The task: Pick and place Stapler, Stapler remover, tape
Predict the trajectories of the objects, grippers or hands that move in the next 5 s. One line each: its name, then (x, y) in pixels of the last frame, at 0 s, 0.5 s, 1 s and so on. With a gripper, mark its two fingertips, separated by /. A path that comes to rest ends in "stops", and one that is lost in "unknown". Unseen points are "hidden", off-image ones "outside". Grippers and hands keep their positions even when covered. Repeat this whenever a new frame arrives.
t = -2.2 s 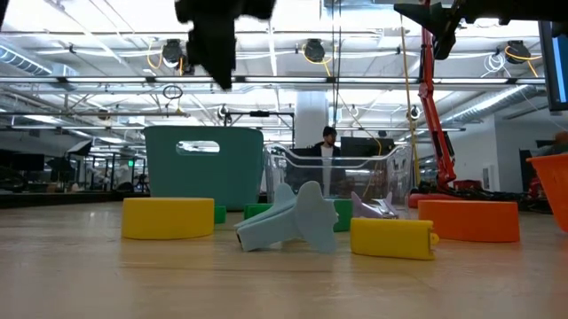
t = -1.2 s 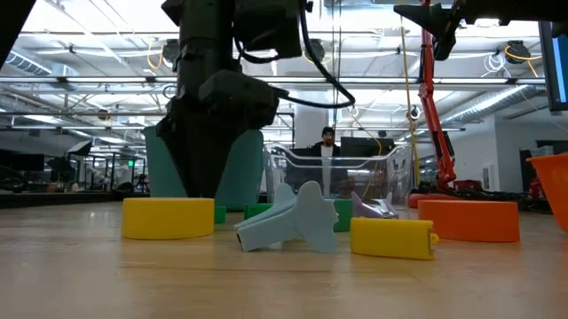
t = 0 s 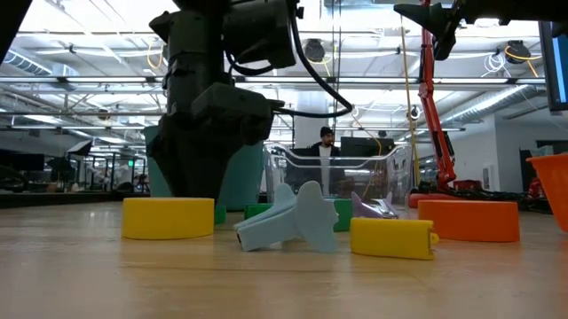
small green stapler: (203, 214) (209, 203) (220, 164) (228, 77) (223, 60) hidden hidden hidden hidden hidden hidden
robot's left gripper: (188, 221)/(202, 220) (197, 222)/(203, 222) (220, 176)/(223, 174) (243, 46)/(247, 41) (214, 96)/(218, 95) (205, 154)/(208, 154) (192, 168)/(194, 168) (194, 165)/(196, 165) (205, 158)/(208, 157) (192, 183)/(195, 184) (190, 183)/(199, 185)

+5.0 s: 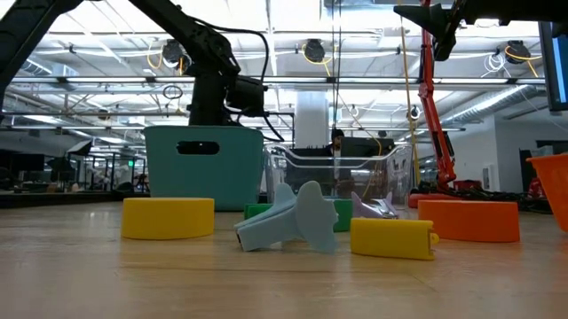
robot's left gripper: (190, 183)/(199, 185) (201, 165)/(213, 164) (216, 103)/(229, 97) (215, 60)/(227, 47) (200, 23)/(205, 0) outside (208, 42)/(195, 11) (241, 103)/(238, 84) (251, 123)/(249, 111) (266, 157)/(265, 150) (261, 160)/(263, 154)

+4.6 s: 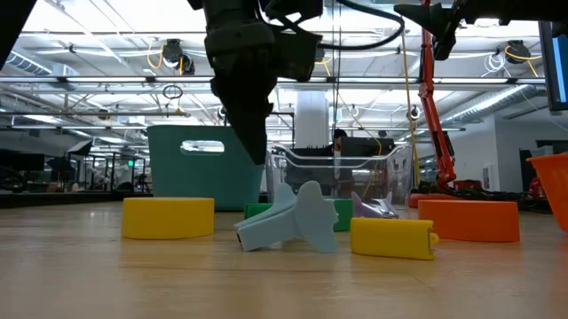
small green stapler: (268, 214) (268, 214) (268, 214) (268, 214) (268, 214) (268, 214) (268, 214) (268, 214) (265, 189) (254, 87) hidden
robot's left gripper: (262, 161)/(262, 154) (262, 160)/(264, 155) (263, 160)/(266, 156) (262, 178)/(266, 178) (262, 194)/(267, 196) (263, 193)/(268, 196) (257, 216)/(262, 221) (254, 220)/(256, 222) (242, 211)/(243, 212) (251, 76)/(253, 72) (232, 111)/(235, 110)

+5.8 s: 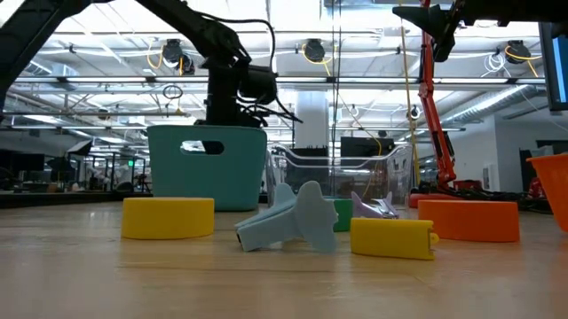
robot's left gripper: (215, 171)/(217, 172) (211, 180)/(212, 182) (210, 181)/(212, 183) (210, 182)/(214, 185) (206, 174)/(211, 178) (216, 105)/(222, 100) (215, 56)/(217, 42) (206, 22)/(207, 1) (141, 29)/(131, 4) (102, 31)/(84, 5) (83, 48)/(60, 23)
robot's right gripper: outside/(392, 10) outside/(392, 10) outside/(392, 9) outside/(392, 9) outside/(392, 8) outside/(392, 7) outside outside outside outside outside

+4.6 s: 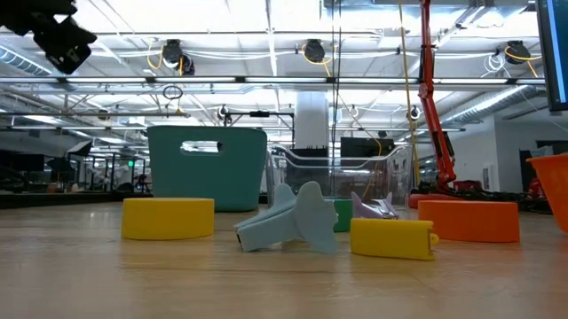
robot's left gripper: (96, 39)/(77, 13) (80, 47)/(57, 21) (80, 46)/(56, 20) (80, 46)/(56, 20) (80, 46)/(57, 20) (81, 46)/(57, 20) (81, 46)/(57, 20) (81, 46)/(57, 20) (83, 49)/(61, 24) stops
robot's right gripper: outside outside outside outside outside outside/(312, 6) outside/(416, 88) (359, 82)/(410, 157) (359, 148)/(409, 205) (378, 206)/(424, 247) (347, 201)/(395, 243)

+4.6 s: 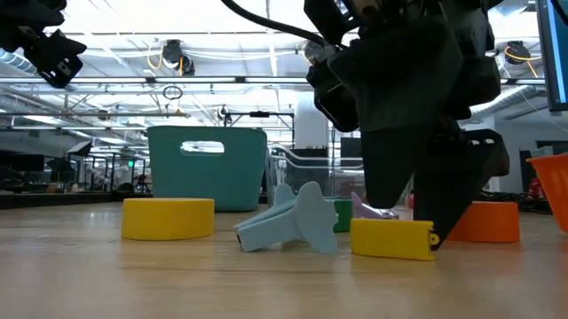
small yellow stapler: (393, 238) (393, 238) (391, 239) (390, 239) (386, 240) (379, 243) (371, 245) (361, 245) (436, 246) (316, 70) (240, 19)
robot's left gripper: (83, 49)/(61, 24) (83, 49)/(61, 24) (83, 49)/(61, 24) (83, 49)/(61, 23) (83, 49)/(61, 24) (83, 49)/(61, 24) (83, 49)/(61, 24) (83, 49)/(61, 24) (83, 49)/(61, 24) (86, 54)/(66, 29) (91, 58)/(72, 33)
robot's right gripper: (378, 206)/(424, 247) (330, 197)/(379, 239) (312, 183)/(359, 232) (349, 202)/(382, 238) (373, 213)/(391, 242) (388, 273)/(400, 290) (377, 280)/(388, 289) (412, 298)/(416, 300) (439, 247)/(442, 253) (358, 53)/(362, 66) outside

